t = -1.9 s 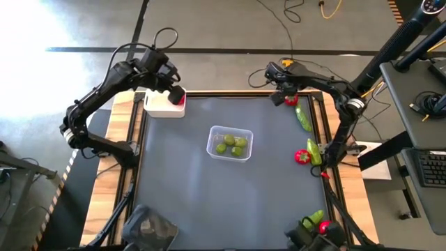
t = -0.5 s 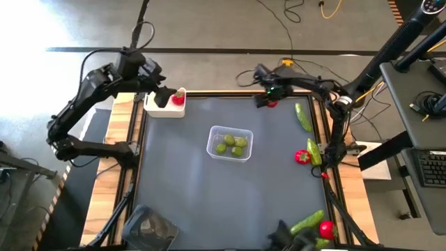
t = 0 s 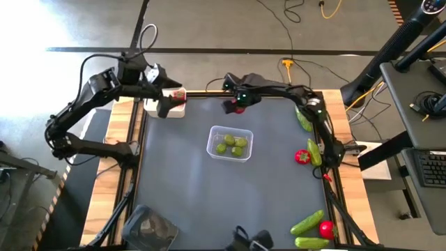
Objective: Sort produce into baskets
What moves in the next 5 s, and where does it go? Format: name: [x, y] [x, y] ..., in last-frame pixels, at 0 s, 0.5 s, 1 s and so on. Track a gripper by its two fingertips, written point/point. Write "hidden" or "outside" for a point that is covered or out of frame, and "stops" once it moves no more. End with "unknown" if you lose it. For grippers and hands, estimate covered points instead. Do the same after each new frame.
red tomato: [238, 107] [236, 112] [234, 112] [232, 111] [233, 109] [232, 109] [231, 109] [229, 109] [226, 105] [223, 101] [197, 96]
robot's left gripper: [182, 87]/[186, 101] [171, 91]/[176, 105] [176, 90]/[181, 105] [177, 90]/[183, 105] [188, 97]/[194, 110] [211, 99]/[217, 110] [226, 99]/[234, 108] [227, 102]/[236, 110] [226, 106]/[235, 114] [224, 104]/[231, 112] [196, 90]/[205, 100]
robot's right gripper: [232, 110]/[242, 107] [229, 117]/[241, 112] [227, 116]/[240, 111] [224, 108]/[237, 103] [232, 93]/[246, 85] [246, 94]/[260, 84] [261, 96]/[275, 85] stops

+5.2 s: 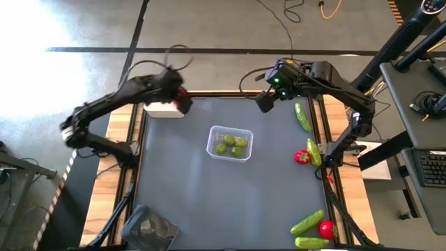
red tomato: [180, 94] [160, 102] [160, 102] [160, 101] [162, 101] [164, 100] stops
red tomato: [302, 157] [302, 157] [302, 157] [302, 157] [302, 157] [302, 157] [302, 157] [302, 157] [302, 157] [302, 158] [277, 172]
robot's left gripper: [175, 91]/[185, 99] [156, 104]/[168, 109] [157, 99]/[168, 104] [155, 96]/[166, 101] [158, 98]/[167, 103] [160, 98]/[172, 104] [159, 86]/[172, 92] [173, 81]/[183, 89] [176, 94]/[185, 105] [175, 96]/[184, 107] [171, 113]/[174, 127]
robot's right gripper: [259, 98]/[274, 87] [252, 104]/[267, 94] [255, 119]/[270, 107] [257, 128]/[270, 114] [256, 129]/[270, 115] [258, 132]/[270, 117] [267, 147]/[279, 133] [286, 156]/[299, 144] [297, 165]/[306, 151] [299, 166]/[307, 154] [280, 165]/[288, 156]

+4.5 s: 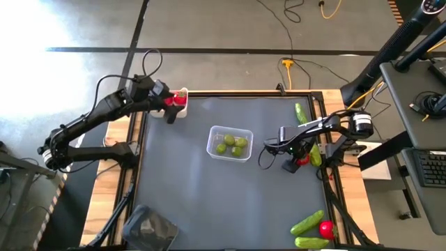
red tomato: [302, 158] [277, 172] [252, 185] [227, 199] [225, 199] hidden [226, 199] [226, 199] [226, 199] [226, 199] [222, 188]
robot's left gripper: [175, 96]/[184, 107] [171, 113]/[174, 127] [171, 141]/[168, 158] [174, 161]/[166, 179] [177, 167]/[169, 187] [192, 166]/[193, 185] [200, 198]/[202, 217] [221, 193]/[218, 212] [231, 192]/[227, 210] [233, 193]/[228, 210] [233, 191]/[230, 205]
robot's right gripper: [299, 166]/[307, 154] [280, 165]/[288, 156] [244, 197]/[254, 188] [223, 206]/[233, 195] [222, 207]/[231, 193] [232, 217]/[239, 199] [242, 231]/[248, 211] [256, 220]/[268, 203] [253, 216]/[267, 201] [251, 212]/[264, 195] [250, 204]/[261, 187]

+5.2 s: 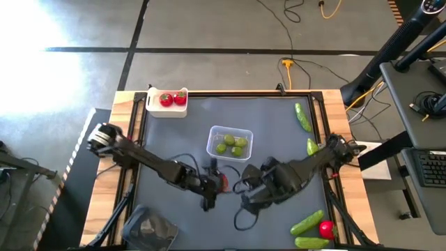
red tomato: [220, 183] [189, 111] [175, 102] [176, 103] [178, 105] [177, 107] hidden [177, 107] stops
robot's left gripper: [224, 175]/[223, 189] [184, 105]/[195, 112] [167, 95]/[179, 96] [171, 105]/[182, 103] [171, 101]/[185, 100] [172, 90]/[187, 93] [173, 98]/[187, 107] [175, 122]/[188, 134] [180, 133]/[191, 147] [193, 131]/[203, 146] [227, 145]/[231, 163]
robot's right gripper: [248, 193]/[258, 176] [252, 128]/[258, 110] [264, 117]/[268, 101] [263, 112]/[269, 97] [259, 110]/[264, 95] [259, 117]/[263, 102] [254, 134]/[261, 119] [255, 185]/[265, 172] [271, 217]/[285, 206] [277, 207]/[292, 195] [303, 220]/[319, 209]

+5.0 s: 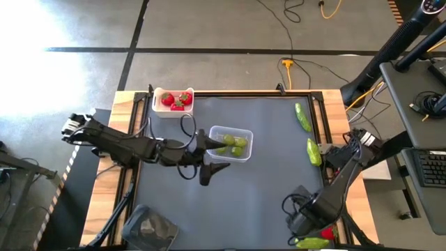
red tomato: [328, 231] [327, 231] [327, 232] [327, 233] [327, 234] hidden hidden hidden hidden [220, 180] [219, 180]
robot's left gripper: [227, 145]/[231, 163] [237, 153]/[241, 170] [235, 152]/[240, 170] [219, 135]/[224, 151] [215, 141]/[219, 155] [217, 142]/[221, 156] [216, 138]/[222, 150] [190, 149]/[194, 160] [188, 164]/[191, 179] [203, 173]/[204, 189] [214, 175]/[215, 190]
robot's right gripper: [303, 220]/[319, 209] [317, 241]/[334, 231] [321, 237]/[338, 228] [320, 234]/[336, 227] [320, 237]/[331, 233] [316, 213]/[329, 211] [284, 157]/[294, 154] [247, 175]/[254, 171] [222, 186]/[230, 179] [216, 185]/[227, 176] [232, 196]/[241, 181]

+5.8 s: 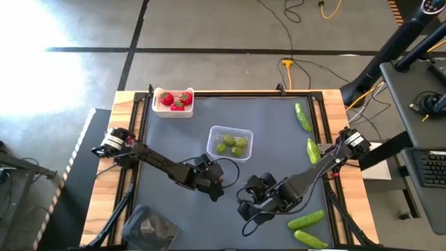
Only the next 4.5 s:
red tomato: [217, 180] hidden hidden [164, 105] [162, 107] [162, 107] [162, 107] [162, 107] [163, 107] hidden
robot's left gripper: [217, 168]/[222, 180] [196, 148]/[200, 159] [173, 95]/[182, 101] [162, 100]/[171, 104] [158, 100]/[170, 107] [163, 99]/[176, 105] [163, 96]/[176, 102] [162, 108]/[174, 114] [174, 95]/[184, 101] [184, 124]/[186, 139]
robot's right gripper: [238, 201]/[249, 187] [238, 201]/[248, 186] [233, 197]/[243, 181] [233, 197]/[244, 183] [233, 197]/[244, 183] [234, 199]/[245, 185] [235, 201]/[246, 187] [235, 200]/[246, 186] [247, 205]/[259, 192] [282, 240]/[293, 225]

